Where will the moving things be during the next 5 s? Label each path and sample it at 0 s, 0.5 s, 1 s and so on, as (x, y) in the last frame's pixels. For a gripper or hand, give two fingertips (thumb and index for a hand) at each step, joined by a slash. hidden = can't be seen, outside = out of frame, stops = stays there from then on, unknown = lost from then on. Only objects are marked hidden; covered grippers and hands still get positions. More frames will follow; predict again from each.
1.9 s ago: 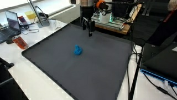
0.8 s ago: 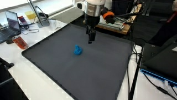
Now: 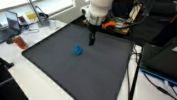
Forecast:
white ring-shaped VR controller: hidden hidden hidden hidden hidden hidden hidden hidden hidden (176, 10) (173, 14)
human hand: outside outside outside outside outside outside outside outside (174, 11)/(171, 12) (172, 13)/(169, 12) (168, 17)/(165, 14)
gripper: (90, 35)/(90, 45) (91, 37)/(89, 47) (89, 40)/(86, 50) (84, 40)/(82, 50) (78, 38)/(77, 49) (76, 37)/(76, 47) (72, 35)/(72, 45) (67, 37)/(67, 46) (65, 40)/(66, 48) (66, 43)/(66, 51) (68, 45)/(70, 52)

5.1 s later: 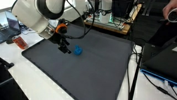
white ring-shaped VR controller: (173, 15) (168, 9) (165, 4) (157, 2) hidden hidden hidden hidden hidden hidden hidden
human hand: (166, 18)/(164, 15) (162, 12)/(159, 15) (160, 6)/(157, 9) (153, 2)/(151, 5) outside outside outside outside outside outside outside
gripper: (69, 45)/(70, 52) (69, 46)/(70, 53) (68, 46)/(69, 52) (68, 47)/(71, 52) (69, 47)/(71, 50) (71, 45)/(72, 46) (74, 43)/(76, 42) (76, 39)/(79, 38) (79, 35)/(82, 36) (81, 32)/(85, 34) (81, 25)/(85, 29)

